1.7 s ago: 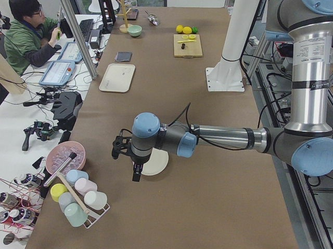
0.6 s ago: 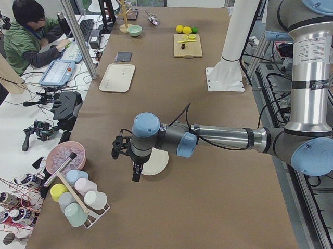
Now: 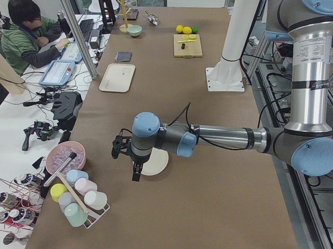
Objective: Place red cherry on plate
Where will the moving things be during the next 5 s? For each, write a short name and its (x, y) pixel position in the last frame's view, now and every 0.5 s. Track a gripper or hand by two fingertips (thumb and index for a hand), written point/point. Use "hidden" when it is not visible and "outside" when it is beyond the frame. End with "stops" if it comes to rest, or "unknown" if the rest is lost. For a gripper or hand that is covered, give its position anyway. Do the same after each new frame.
human hand on the left: (66, 41)/(70, 40) (64, 39)/(68, 40) (62, 37)/(67, 39) (61, 35)/(66, 38) (61, 35)/(66, 38) (62, 36)/(68, 38) (63, 36)/(69, 38) (64, 36)/(70, 38) stops
human hand on the right: (44, 39)/(48, 42) (54, 28)/(57, 31) (61, 17)/(65, 19) (66, 7)/(70, 6) (77, 3)/(81, 2) (92, 5)/(96, 3) (95, 6)/(98, 5) (96, 8)/(99, 6) (96, 8)/(99, 7) (97, 10)/(100, 9) (76, 12)/(79, 11)
robot's left gripper: (136, 178)/(140, 159) (136, 178)/(140, 160) (136, 178)/(140, 159) (135, 177)/(139, 159) (134, 183)/(139, 165) (137, 184)/(142, 167) (143, 180)/(146, 164) (146, 178)/(150, 163) (149, 179)/(152, 164) (153, 178)/(155, 169) (154, 175)/(155, 171)

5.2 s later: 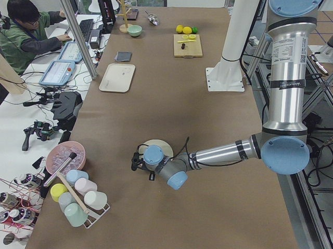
round cream plate: (156, 155) (148, 143) (145, 126) (147, 105) (149, 84) (153, 74) (160, 76) (164, 77) stops
human hand on the left: (67, 36)/(72, 38) (57, 38)/(62, 41) (60, 36)/(65, 39) (73, 30)/(78, 34) (86, 25)/(90, 29) (79, 19)/(83, 21) (54, 14)/(55, 11) (32, 12)/(31, 6) (25, 23)/(22, 17) (17, 34)/(13, 27) (16, 36)/(11, 30)
human hand on the right: (63, 13)/(67, 12) (52, 30)/(58, 32) (47, 37)/(53, 39) (47, 37)/(51, 39) (46, 36)/(49, 38) (46, 36)/(48, 37) outside outside outside outside outside
robot's left gripper: (153, 172)/(154, 169) (147, 162)/(147, 162) (137, 135)/(137, 134) (140, 105)/(140, 104) (149, 87)/(149, 86) (165, 80)/(164, 79) (170, 84)/(169, 83) (168, 87)/(166, 82) (164, 87)/(161, 77) (162, 89)/(159, 78) (161, 89)/(158, 79)
robot's right gripper: outside outside outside (163, 9)/(162, 6) (166, 25)/(163, 22) (170, 34)/(166, 31) (173, 40)/(169, 37) (176, 46)/(172, 43) (178, 47)/(174, 43) (182, 45)/(176, 41) (184, 48)/(178, 44)

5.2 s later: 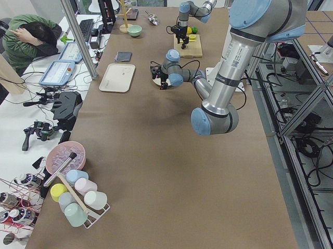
red cherry: (183, 47) (183, 48) (181, 47) (178, 46) (174, 55) (169, 65) (166, 72) (166, 75) (166, 77) stops
dark cherry: (184, 45) hidden hidden hidden hidden hidden hidden hidden (169, 76) stops
robot's left gripper: (161, 89)/(158, 79) (161, 89)/(158, 79) (161, 89)/(158, 79) (157, 89)/(155, 79) (143, 93)/(144, 83) (139, 99)/(141, 89) (136, 102)/(138, 91) (131, 102)/(133, 91) (127, 113)/(131, 102) (119, 141)/(124, 128) (122, 163)/(127, 146)
robot's right gripper: (184, 49)/(178, 45) (185, 51)/(180, 47) (183, 50)/(181, 49) (178, 49)/(177, 48) (173, 54)/(172, 52) (169, 67)/(168, 65) (167, 77)/(166, 75) (167, 79)/(166, 74) (162, 64)/(161, 57) (155, 32)/(155, 27) (158, 8)/(157, 3)

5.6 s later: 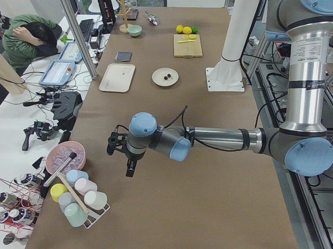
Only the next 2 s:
human hand on the left: (16, 34)/(12, 30) (16, 26)/(15, 20) (16, 20)/(18, 12) (18, 18)/(19, 11) (18, 17)/(20, 10)

